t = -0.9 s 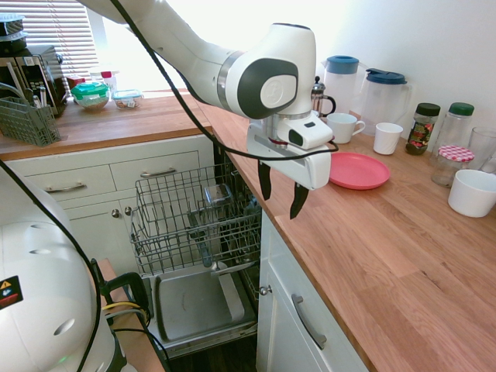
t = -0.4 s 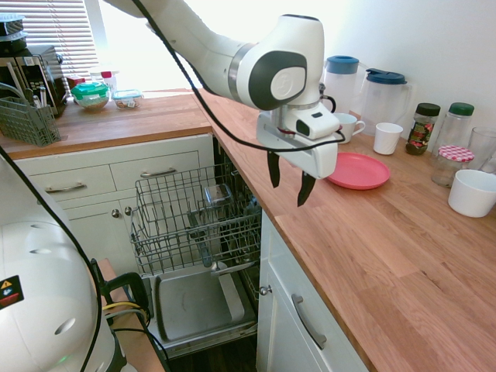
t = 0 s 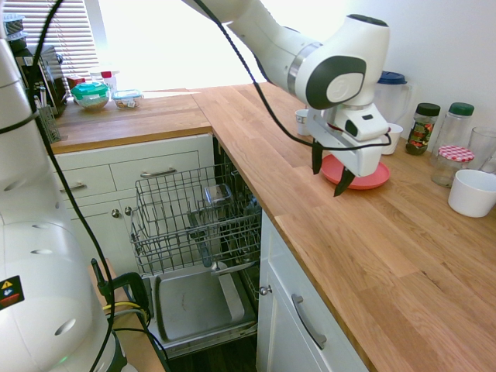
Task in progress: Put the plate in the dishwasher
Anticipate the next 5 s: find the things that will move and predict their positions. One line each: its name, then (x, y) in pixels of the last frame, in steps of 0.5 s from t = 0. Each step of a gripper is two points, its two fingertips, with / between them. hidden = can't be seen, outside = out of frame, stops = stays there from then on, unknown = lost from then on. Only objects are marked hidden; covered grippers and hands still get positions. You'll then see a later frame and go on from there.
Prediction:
red plate: (355, 170) (355, 170) (355, 170) (355, 170) (354, 170) (353, 168) (347, 163) (309, 136) (272, 109) (249, 103) (226, 98)
gripper: (337, 194)/(318, 173) (369, 191)/(351, 168) (378, 191)/(363, 167) (377, 193)/(362, 170) (374, 191)/(363, 174) (374, 188)/(369, 179) (375, 177)/(375, 177) (361, 115)/(361, 115) (289, 86)/(289, 86) (269, 77)/(269, 77) (233, 59)/(233, 59)

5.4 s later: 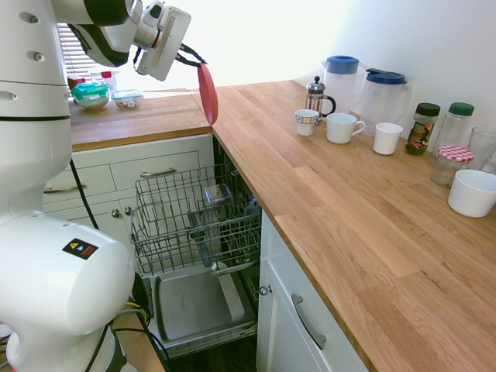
red plate: (208, 94) (196, 99) (185, 104) (183, 121) (187, 147) (187, 168) (184, 181) (183, 188) (183, 197) (183, 199) (182, 202)
gripper: (203, 64)/(203, 64) (181, 69)/(181, 69) (181, 73)/(181, 73) (179, 92)/(179, 92) (185, 124)/(185, 124) (184, 143)/(184, 143) (182, 156)/(182, 156) (180, 163)/(180, 163) (181, 173)/(181, 173) (181, 173)/(181, 173) (180, 176)/(179, 178)

